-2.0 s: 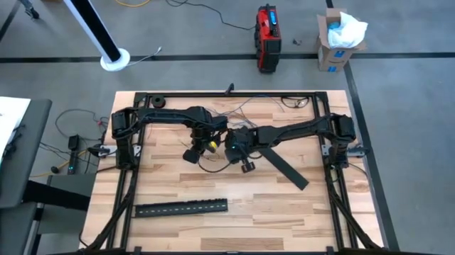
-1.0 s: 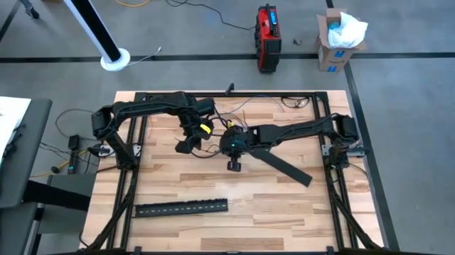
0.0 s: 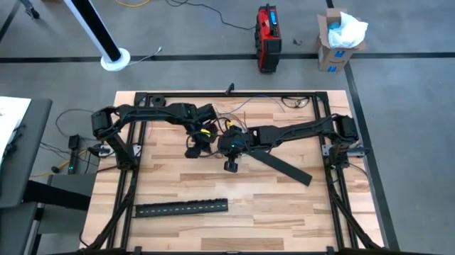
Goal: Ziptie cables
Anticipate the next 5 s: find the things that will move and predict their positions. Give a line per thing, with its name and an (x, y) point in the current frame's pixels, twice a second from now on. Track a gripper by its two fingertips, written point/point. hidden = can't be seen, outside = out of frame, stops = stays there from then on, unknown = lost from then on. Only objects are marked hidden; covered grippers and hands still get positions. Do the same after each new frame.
bundle of coloured wires: (227, 133) (229, 132) (238, 132) (241, 133) (245, 134) (247, 136) (242, 133) (242, 134) (244, 137) (244, 143) (239, 155)
left gripper: (209, 151)/(215, 147) (214, 149)/(218, 147) (222, 148)/(225, 145) (227, 150)/(229, 147) stops
right gripper: (225, 132)/(228, 129) (225, 135)/(229, 132) (232, 138)/(236, 136) (229, 140)/(233, 138) (231, 145)/(236, 143) (230, 147)/(234, 144) (229, 144)/(232, 141) (227, 146)/(231, 143) (226, 149)/(230, 147) (224, 158)/(228, 155) (220, 177)/(224, 174)

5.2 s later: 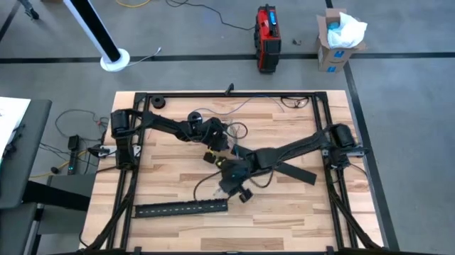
left gripper: (227, 150)/(230, 147) (227, 150)/(230, 147) (227, 151)/(230, 148) (227, 151)/(230, 148) (227, 151)/(230, 148) (227, 151)/(230, 148) (224, 148)/(227, 144) (216, 148)/(221, 143) (209, 144)/(215, 138) (206, 143)/(207, 136) (208, 152)/(192, 144)
right gripper: (219, 186)/(222, 183) (217, 184)/(220, 181) (218, 183)/(221, 180) (218, 183)/(222, 180) (222, 175)/(222, 169) (236, 154)/(234, 145) (242, 146)/(241, 136) (243, 145)/(242, 136) (246, 147)/(245, 138) (251, 144)/(250, 136) (255, 129)/(256, 121)

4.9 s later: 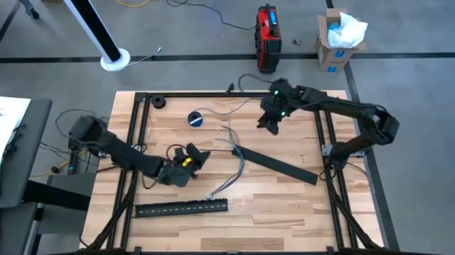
left gripper: (210, 152)/(191, 144) (203, 153)/(194, 142) (197, 154)/(196, 141) (190, 155)/(194, 139) (191, 157)/(193, 142) stops
right gripper: (257, 127)/(258, 120) (249, 135)/(249, 127) (242, 143)/(241, 135) (235, 152)/(233, 143) (234, 152)/(232, 145) (233, 152)/(232, 147) stops

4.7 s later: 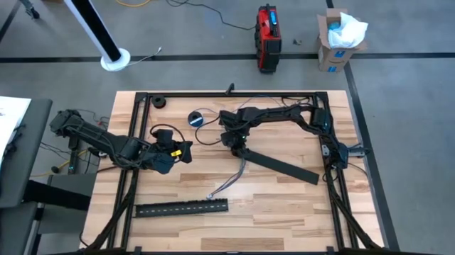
bundle of coloured wires: (238, 161) (235, 159) (230, 154) (228, 147) (225, 142) (222, 140) (221, 139) (220, 137) (219, 136) (217, 135) (215, 134)
black zip tie: (218, 144) (216, 141) (211, 137) (208, 128) (204, 123) (201, 121) (200, 120) (199, 119) (199, 118) (198, 116) (196, 112)
left gripper: (191, 159)/(193, 142) (191, 159)/(193, 142) (191, 152)/(190, 135) (196, 151)/(193, 136) (200, 146)/(194, 132) (201, 140)/(195, 127) (202, 140)/(197, 125) (202, 140)/(199, 123) (204, 137)/(201, 120) (204, 129)/(199, 113) (198, 123)/(191, 104)
right gripper: (234, 152)/(233, 148) (231, 147)/(230, 143) (223, 140)/(222, 136) (219, 132)/(218, 129) (214, 129)/(213, 125) (211, 128)/(209, 124) (209, 127)/(208, 123) (208, 126)/(206, 122) (206, 125)/(205, 121) (205, 123)/(203, 120) (204, 121)/(202, 118)

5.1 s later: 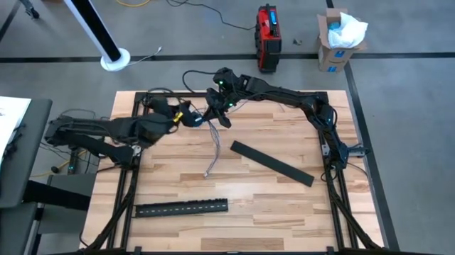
bundle of coloured wires: (214, 134) (204, 128) (209, 120) (219, 121) (226, 123) (228, 130) stops
black zip tie: (196, 111) (186, 106) (190, 108) (204, 95) (218, 88) (229, 108) (218, 110) (220, 115) stops
left gripper: (197, 122)/(190, 103) (178, 117)/(174, 96) (177, 132)/(174, 116) (175, 145)/(175, 131) (174, 158)/(176, 144) (175, 166)/(177, 152) (177, 169)/(180, 159) (191, 141)/(193, 132) (200, 140)/(203, 129) (199, 143)/(200, 135) (200, 145)/(201, 139)
right gripper: (203, 121)/(202, 118) (198, 118)/(197, 114) (205, 108)/(204, 105) (219, 107)/(217, 103) (232, 105)/(230, 102) (243, 105)/(241, 101) (237, 121)/(233, 114) (252, 98)/(249, 89) (269, 98)/(269, 88) stops

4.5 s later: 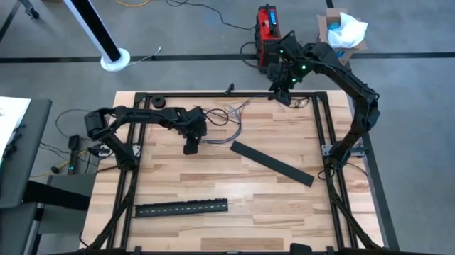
flat black plastic strip: (272, 163) (272, 163) (272, 163) (272, 164) (272, 167) (272, 170) stops
bundle of coloured wires: (229, 130) (228, 132) (228, 133) (228, 134) (229, 133) (230, 133) (233, 152) (232, 182) (225, 184) stops
black zip tie: (220, 115) (219, 117) (218, 118) (218, 121) (225, 129) (232, 138) (233, 170) (227, 213) stops
left gripper: (199, 143)/(200, 135) (200, 145)/(201, 139) (201, 147)/(201, 142) (203, 147)/(204, 143) (210, 141)/(212, 138) (218, 135)/(220, 132) (221, 153)/(223, 149) (212, 187)/(215, 183) (201, 191)/(204, 187) (197, 194)/(200, 190) (194, 201)/(198, 196)
right gripper: (269, 99)/(269, 89) (268, 98)/(268, 88) (267, 97)/(267, 87) (267, 95)/(267, 85) (266, 91)/(267, 80) (266, 86)/(268, 75) (268, 83)/(270, 71) (270, 84)/(271, 72) (265, 87)/(267, 75) (265, 90)/(266, 78) (265, 97)/(266, 85)

